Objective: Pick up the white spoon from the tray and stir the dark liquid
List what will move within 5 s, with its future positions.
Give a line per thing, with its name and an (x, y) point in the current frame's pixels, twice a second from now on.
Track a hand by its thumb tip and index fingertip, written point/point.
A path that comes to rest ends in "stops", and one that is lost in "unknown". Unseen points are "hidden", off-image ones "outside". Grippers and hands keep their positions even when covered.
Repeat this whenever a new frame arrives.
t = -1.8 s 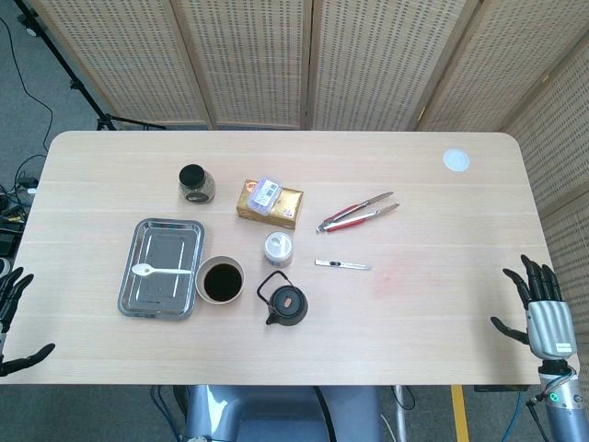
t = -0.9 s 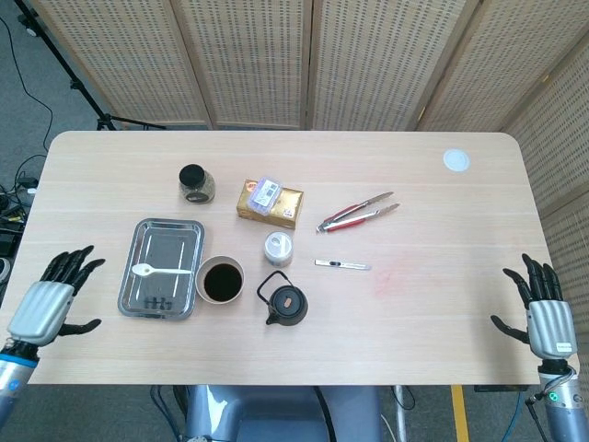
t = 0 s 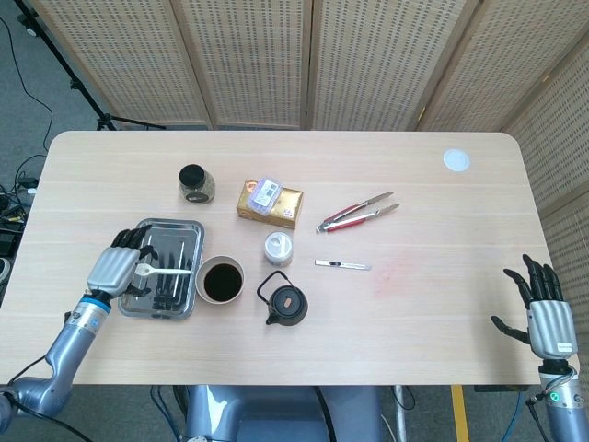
white plastic spoon: (160, 270) (160, 270) (160, 270) (160, 270) (160, 270) (160, 270) (161, 270) (162, 270) (163, 269) (161, 265) (164, 258)
left robot hand: (150, 290)/(156, 258) (157, 287)/(162, 256) (159, 286)/(164, 256) (170, 288)/(176, 258) (176, 279)/(181, 262) (179, 277)/(183, 262) (180, 277)/(184, 263) (181, 277)/(185, 264) (182, 275)/(187, 263) (181, 272)/(184, 261) (186, 268)/(188, 258)
right robot hand: (492, 317)/(504, 270) (490, 320)/(499, 273) (492, 320)/(509, 264) (494, 319)/(512, 263) (494, 319)/(513, 262) (495, 318)/(514, 262) stops

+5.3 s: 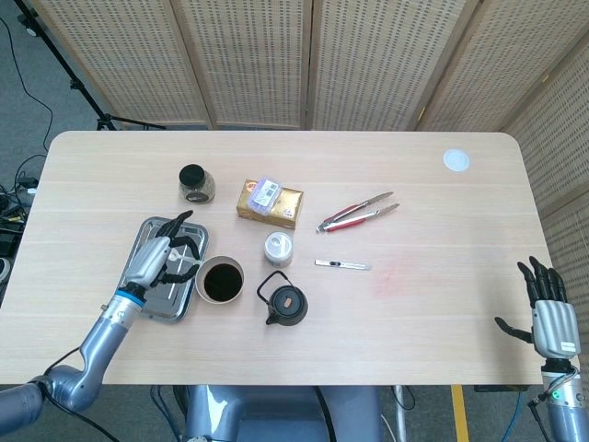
white plastic spoon: (171, 256) (208, 267) (226, 271) (231, 270) (233, 270) (237, 275) (236, 282) (230, 275) (235, 272) (234, 280) (226, 276)
left robot hand: (198, 266)/(198, 258) (217, 274)/(218, 267) (232, 274)/(231, 267) (237, 272)/(237, 265) (239, 271)/(239, 264) (245, 276)/(245, 269) (246, 284)/(245, 277) (236, 277)/(235, 269) (242, 273)/(241, 266) (241, 283)/(241, 276) (232, 277)/(230, 271)

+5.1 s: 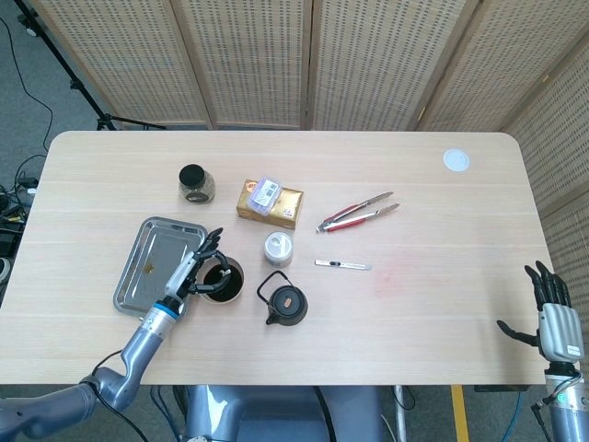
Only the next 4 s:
white plastic spoon: (224, 274) (237, 274) (233, 280) (223, 272) (237, 275) (229, 284) (227, 275) (235, 282) (238, 288)
left robot hand: (229, 275)/(227, 269) (246, 274)/(245, 267) (240, 281)/(239, 275) (228, 273)/(228, 265) (247, 276)/(245, 270) (236, 285)/(234, 279) (233, 276)/(231, 270) (244, 284)/(241, 277) (242, 291)/(240, 255)

